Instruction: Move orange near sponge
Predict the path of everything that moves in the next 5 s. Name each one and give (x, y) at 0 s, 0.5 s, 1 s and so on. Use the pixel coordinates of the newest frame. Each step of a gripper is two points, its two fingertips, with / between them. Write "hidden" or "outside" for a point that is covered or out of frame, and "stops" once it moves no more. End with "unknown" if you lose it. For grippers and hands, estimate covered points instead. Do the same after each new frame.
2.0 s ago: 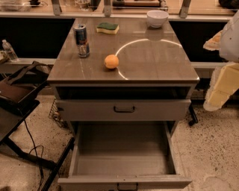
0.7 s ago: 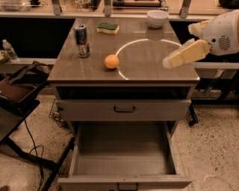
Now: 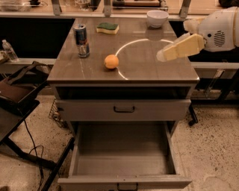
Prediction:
robot gripper with yellow fingers: (159, 56)/(185, 25) (135, 59)/(161, 20) (116, 61)/(138, 16) (107, 67)/(127, 28) (99, 73)/(117, 39) (92, 76)/(108, 46) (89, 70)/(102, 46) (92, 61)/(96, 52) (93, 58)/(94, 55) (92, 59)/(93, 55) (90, 67)/(98, 50)

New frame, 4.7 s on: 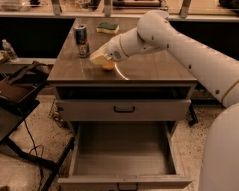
robot gripper with yellow fingers: (92, 59)/(93, 56) (89, 71)/(101, 47) (88, 71)/(103, 41) (89, 65)/(105, 36) (96, 61)/(110, 31) (103, 59)/(114, 29) (106, 67)/(115, 37) (107, 75)/(114, 47) (104, 75)/(110, 55) (103, 75)/(107, 60) (102, 74)/(107, 60)

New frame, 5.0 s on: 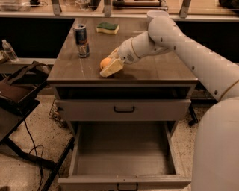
orange: (107, 65) (107, 65) (107, 65) (107, 65) (107, 65) (107, 65) (107, 64) (111, 55) (115, 44) (117, 41) (116, 40)
robot gripper with yellow fingers: (102, 74)/(107, 60) (102, 74)/(107, 60) (102, 74)/(107, 60) (102, 73)/(107, 60) (102, 73)/(107, 60) (102, 73)/(107, 60) (102, 73)/(107, 59) (106, 64)/(110, 51) (110, 52)/(115, 40) (111, 49)/(117, 37) (110, 48)/(116, 36)

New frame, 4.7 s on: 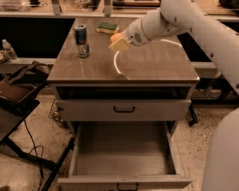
orange: (117, 40) (116, 40) (114, 40) (116, 34) (123, 19) (131, 22) (133, 26) (130, 31) (123, 34) stops
robot gripper with yellow fingers: (111, 48)/(117, 36) (110, 48)/(115, 36) (108, 48)/(114, 36) (109, 41)/(115, 31) (116, 24)/(122, 18) (124, 26)/(130, 20) (126, 30)/(132, 24) (123, 35)/(128, 29) (117, 38)/(122, 32) stops

